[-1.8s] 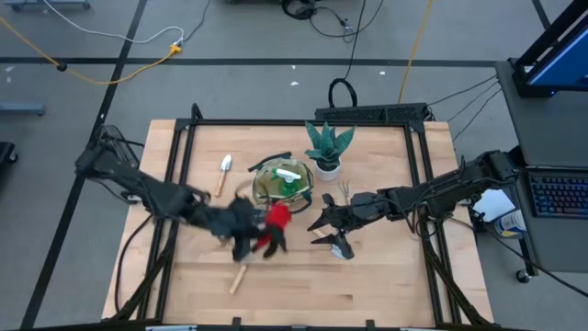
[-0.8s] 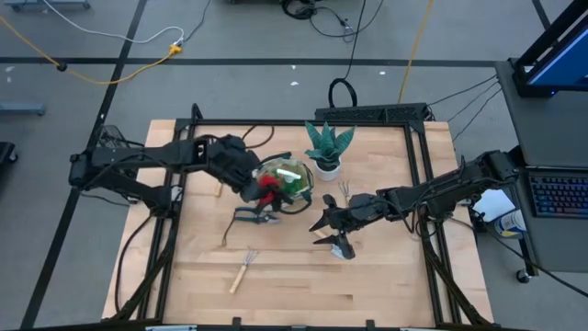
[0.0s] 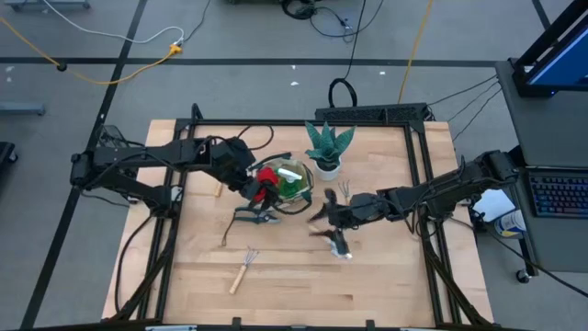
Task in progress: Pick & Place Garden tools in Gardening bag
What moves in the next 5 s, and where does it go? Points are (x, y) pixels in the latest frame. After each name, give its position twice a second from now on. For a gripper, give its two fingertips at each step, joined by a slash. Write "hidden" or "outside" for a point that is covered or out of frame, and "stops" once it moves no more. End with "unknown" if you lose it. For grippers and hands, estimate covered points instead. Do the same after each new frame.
red and black gardening glove: (266, 186) (266, 185) (265, 186) (264, 185) (267, 173) (270, 165) stops
canvas gardening bag with green handles: (282, 184) (281, 184) (280, 184) (280, 182) (284, 176) (288, 172) stops
robot's left gripper: (259, 191)/(260, 191) (261, 190)/(261, 190) (256, 192)/(257, 193) (257, 189)/(257, 190) (256, 186)/(257, 187) (267, 166)/(268, 167) (271, 172)/(272, 172) (260, 169)/(261, 169) (269, 165)/(270, 165) (265, 166)/(267, 168) (262, 163)/(264, 165)
robot's right gripper: (308, 232)/(306, 221) (295, 185)/(297, 174) (283, 177)/(284, 167) (285, 178)/(286, 171) (294, 172)/(295, 170) (293, 174)/(294, 171) (293, 174)/(294, 171) (293, 174)/(294, 171) (293, 175)/(295, 170) (292, 180)/(294, 171) (291, 193)/(291, 181)

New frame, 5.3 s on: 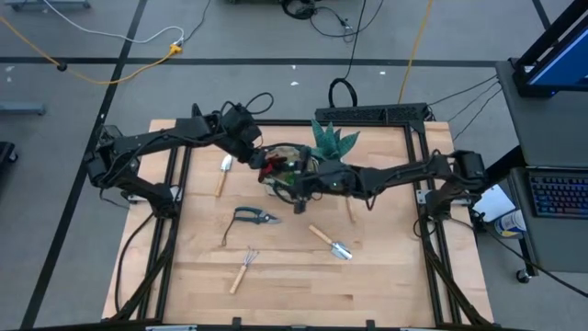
robot's left gripper: (265, 164)/(267, 166) (271, 163)/(273, 165) (269, 167)/(270, 168) (268, 154)/(269, 159) (277, 162)/(276, 167) (256, 189)/(256, 193) (246, 209)/(244, 214) (252, 199)/(249, 212) (252, 203)/(251, 216) stops
robot's right gripper: (274, 181)/(275, 170) (276, 170)/(278, 162) (280, 167)/(282, 161) (277, 168)/(278, 162) (284, 176)/(285, 170) (291, 208)/(291, 198) (293, 220)/(292, 208) stops

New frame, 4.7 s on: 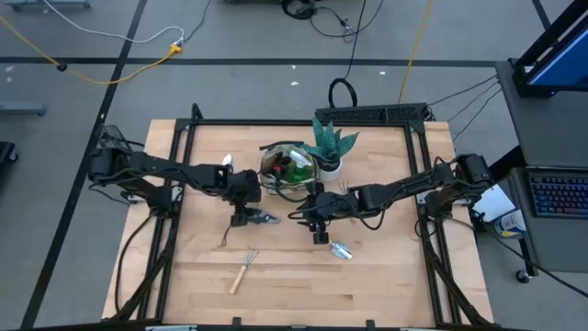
green-handled pruning shears: (255, 216) (255, 212) (256, 209) (259, 196) (269, 172) (291, 165) (295, 169) hidden hidden hidden hidden
robot's left gripper: (253, 203)/(252, 215) (252, 206)/(251, 210) (254, 206)/(254, 209) (255, 194)/(255, 197) (268, 162)/(269, 166) (296, 147)/(297, 152) (285, 155)/(286, 159) (287, 169)/(288, 173) (295, 165)/(296, 169) (284, 169)/(285, 173) (281, 176)/(281, 180)
robot's right gripper: (297, 222)/(297, 210) (297, 212)/(296, 200) (296, 211)/(293, 201) (293, 194)/(293, 185) (293, 183)/(294, 175) (297, 185)/(297, 185) (298, 189)/(298, 189) (297, 189)/(297, 189) (294, 193)/(294, 193) stops

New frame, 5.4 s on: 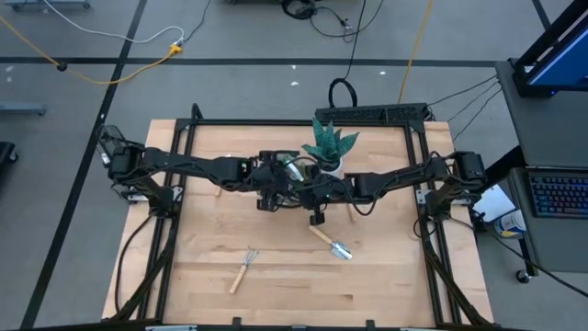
robot's left gripper: (281, 174)/(280, 185) (287, 182)/(285, 192) (286, 185)/(286, 188) (282, 187)/(282, 189) (275, 180)/(275, 180) (286, 181)/(285, 185) (288, 183)/(284, 196) (286, 189)/(286, 191) (284, 183)/(284, 186) (285, 187)/(284, 196) (274, 177)/(274, 192)

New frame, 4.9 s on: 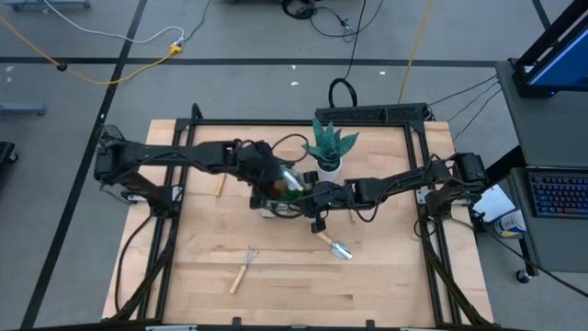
narrow trowel with wooden handle: (222, 176) (222, 176) (222, 176) (223, 175) (223, 175) (230, 172) (253, 172) (276, 179) (286, 182) (286, 187) (287, 192)
robot's left gripper: (279, 179)/(278, 194) (240, 164)/(245, 178) (218, 171)/(228, 180) (222, 174)/(228, 178) (219, 177)/(224, 180) (223, 175)/(226, 177) (246, 173)/(247, 176) (280, 172)/(281, 176) (282, 183)/(283, 186) (278, 186)/(280, 197) (278, 187)/(280, 201)

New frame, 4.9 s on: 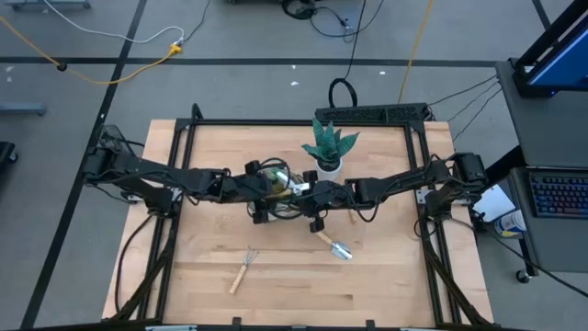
robot's left gripper: (277, 184)/(280, 199) (286, 189)/(286, 197) (284, 192)/(283, 203) (285, 196)/(284, 200) (275, 195)/(275, 199) (271, 180)/(271, 185) (254, 196)/(254, 201) (261, 187)/(260, 192) (273, 192)/(271, 198) (266, 190)/(262, 206) (252, 198)/(250, 210)

